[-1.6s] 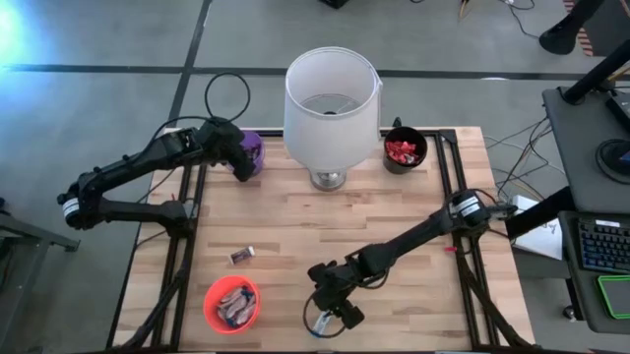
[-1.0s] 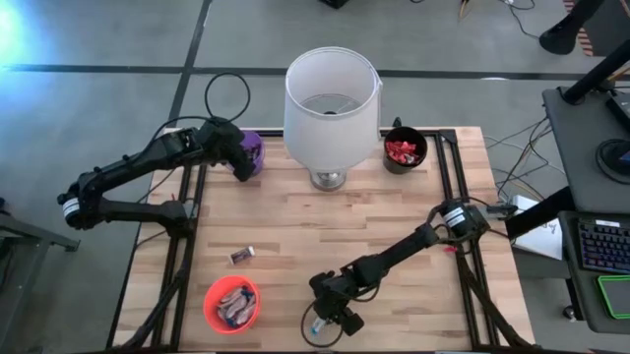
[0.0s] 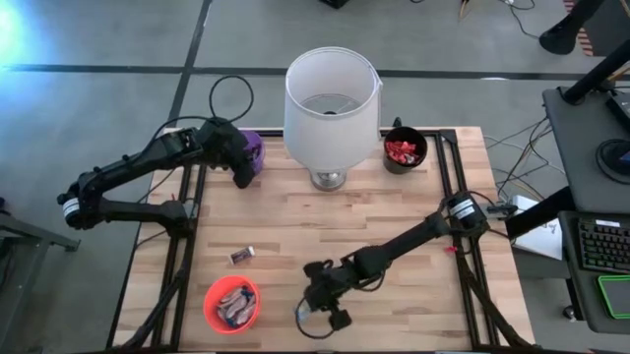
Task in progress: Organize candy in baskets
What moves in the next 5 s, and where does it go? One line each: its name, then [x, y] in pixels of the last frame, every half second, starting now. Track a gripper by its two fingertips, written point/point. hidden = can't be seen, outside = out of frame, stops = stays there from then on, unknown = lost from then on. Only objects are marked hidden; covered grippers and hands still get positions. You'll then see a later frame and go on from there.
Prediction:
blue and white candy bar: [305, 309] [282, 256] [263, 210] [265, 203] [267, 200] [267, 198] [268, 196] [256, 201] [243, 222] [232, 264] [229, 286]
robot's left gripper: [250, 157]/[254, 163] [260, 181]/[261, 186] [260, 195]/[259, 200] [262, 189]/[261, 194] [263, 193]/[263, 198] [269, 195]/[269, 199] [268, 198]/[268, 198] [252, 197]/[252, 198] [238, 218]/[238, 218] [230, 251]/[230, 252] [224, 297]/[224, 297]
robot's right gripper: [311, 310]/[311, 310] [277, 261]/[277, 261] [269, 214]/[269, 214] [273, 208]/[273, 208] [273, 203]/[273, 202] [273, 199]/[273, 199] [272, 202]/[274, 196] [285, 206]/[289, 196] [292, 213]/[294, 203] [289, 218]/[291, 208] [289, 237]/[290, 226]

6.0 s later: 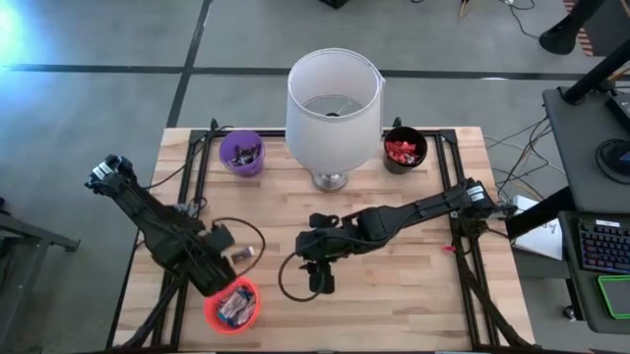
brown chocolate bar: [242, 255] [242, 255] [242, 255] [242, 255] [242, 255] [242, 255] [242, 255] [242, 256] hidden hidden [262, 203]
robot's left gripper: [220, 253]/[226, 262] [212, 235]/[220, 243] [223, 233]/[228, 240] [231, 240]/[235, 245] [244, 245]/[249, 251] [244, 251]/[249, 257] [243, 251]/[247, 258] [246, 254]/[246, 254] [259, 233]/[259, 233] [268, 208]/[268, 208] [268, 202]/[268, 202]
robot's right gripper: [301, 267]/[301, 254] [302, 254]/[303, 243] [301, 244]/[302, 233] [303, 245]/[303, 234] [303, 245]/[304, 234] [304, 247]/[304, 236] [304, 248]/[304, 238] [304, 247]/[304, 238] [301, 251]/[301, 241] [266, 249]/[266, 238] [258, 221]/[261, 210]

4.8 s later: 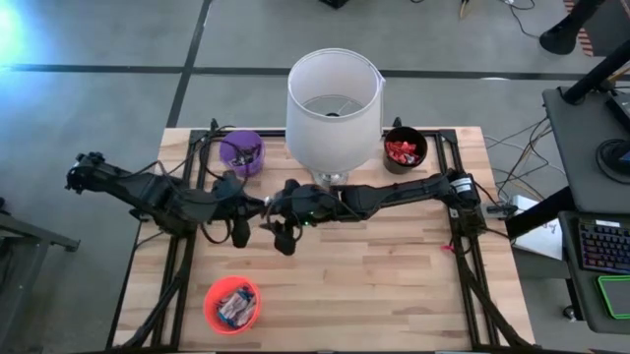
brown chocolate bar: [264, 206] [260, 200] [256, 194] [243, 174] [224, 148] hidden hidden hidden hidden hidden hidden
robot's left gripper: [270, 205]/[270, 205] [266, 202]/[266, 202] [265, 202]/[265, 202] [242, 171]/[242, 171] [228, 151]/[228, 151] [228, 134]/[228, 134] [237, 139]/[237, 139] [245, 145]/[246, 146] [243, 143]/[248, 148] [260, 131]/[265, 135] [292, 120]/[294, 126]
robot's right gripper: [261, 226]/[263, 215] [255, 212]/[258, 202] [258, 211]/[260, 202] [262, 227]/[264, 215] [271, 236]/[274, 224] [273, 231]/[277, 220] [273, 232]/[277, 220] [275, 232]/[279, 221] [277, 232]/[281, 220] [305, 221]/[308, 209] [342, 191]/[345, 176]

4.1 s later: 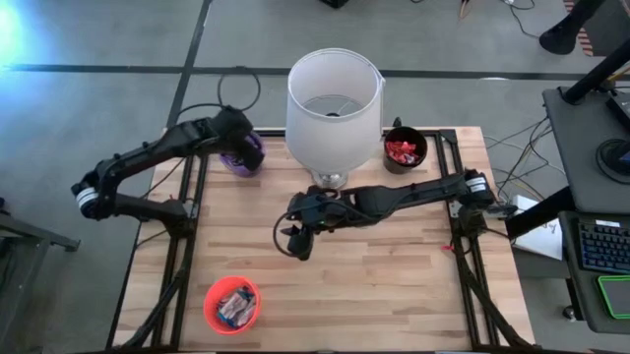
robot's left gripper: [247, 143]/[252, 148] [265, 127]/[269, 131] [302, 128]/[304, 134] [296, 153]/[297, 159] [282, 180]/[280, 186] [268, 199]/[266, 206] [266, 208]/[264, 214] [261, 204]/[258, 211] [255, 201]/[252, 208] stops
robot's right gripper: [281, 230]/[286, 219] [311, 215]/[314, 202] [349, 186]/[352, 172] [378, 183]/[381, 171] [376, 195]/[378, 184] [380, 195]/[382, 186] [389, 191]/[390, 181] [394, 199]/[396, 188] [427, 189]/[426, 178] [424, 204]/[422, 191] [410, 217]/[408, 205]

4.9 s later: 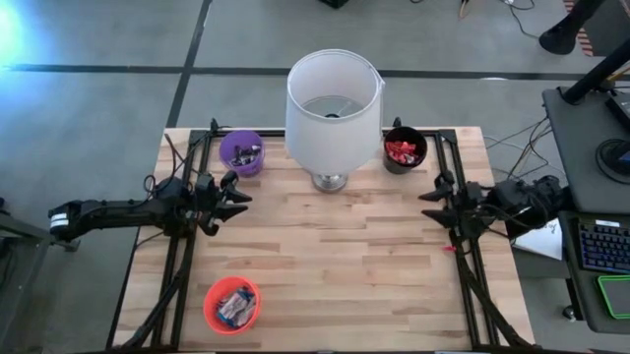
robot's left gripper: [252, 200]/[249, 207] [252, 200]/[249, 207] [251, 199]/[247, 206] [252, 193]/[250, 199] [253, 193]/[250, 199] [251, 195]/[249, 202] [230, 190]/[228, 199] [236, 194]/[234, 202] [246, 201]/[245, 209] [249, 199]/[249, 207] [249, 198]/[249, 206]
robot's right gripper: [413, 215]/[411, 203] [405, 226]/[403, 214] [401, 233]/[398, 221] stops

